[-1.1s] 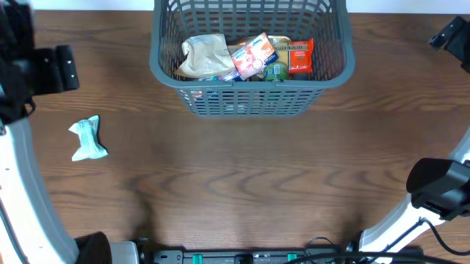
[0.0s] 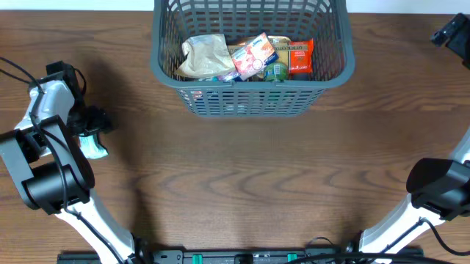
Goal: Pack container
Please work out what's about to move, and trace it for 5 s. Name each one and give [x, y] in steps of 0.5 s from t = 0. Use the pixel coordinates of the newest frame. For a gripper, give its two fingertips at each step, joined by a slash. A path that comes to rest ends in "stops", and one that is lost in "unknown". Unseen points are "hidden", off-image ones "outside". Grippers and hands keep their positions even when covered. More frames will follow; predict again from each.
light teal snack packet: [88, 139] [85, 123] [71, 91] hidden [228, 39] [228, 38] stops
left gripper: [72, 132]/[110, 126] [76, 120]/[93, 116] [90, 68]/[106, 64] [178, 25]/[195, 23] [221, 28]/[238, 26] [173, 42]/[206, 40] [86, 51]/[148, 50] [69, 76]/[135, 76] [78, 107]/[140, 108] [87, 139]/[144, 140] [90, 147]/[145, 148]
right gripper: [432, 40]/[466, 65] [432, 41]/[465, 66] [431, 42]/[465, 66] [430, 43]/[464, 68] [429, 46]/[462, 70] [406, 42]/[451, 66] [365, 35]/[430, 56] [340, 60]/[408, 74] [322, 97]/[385, 102] [303, 135]/[362, 130] [306, 143]/[364, 138]

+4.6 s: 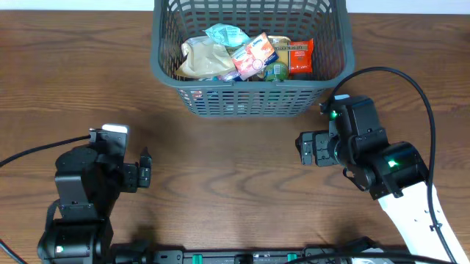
left gripper: [90, 147]/[145, 148] [90, 147]/[145, 148] [90, 147]/[145, 148] [90, 147]/[145, 148] [90, 147]/[145, 148] [90, 147]/[145, 148] [90, 156]/[146, 160] [92, 168]/[147, 175] [111, 156]/[158, 160] [121, 145]/[166, 151] [132, 143]/[175, 153]
right gripper: [298, 144]/[356, 138] [309, 142]/[367, 138] [322, 140]/[377, 140] [328, 140]/[379, 143] [324, 144]/[373, 145] stops

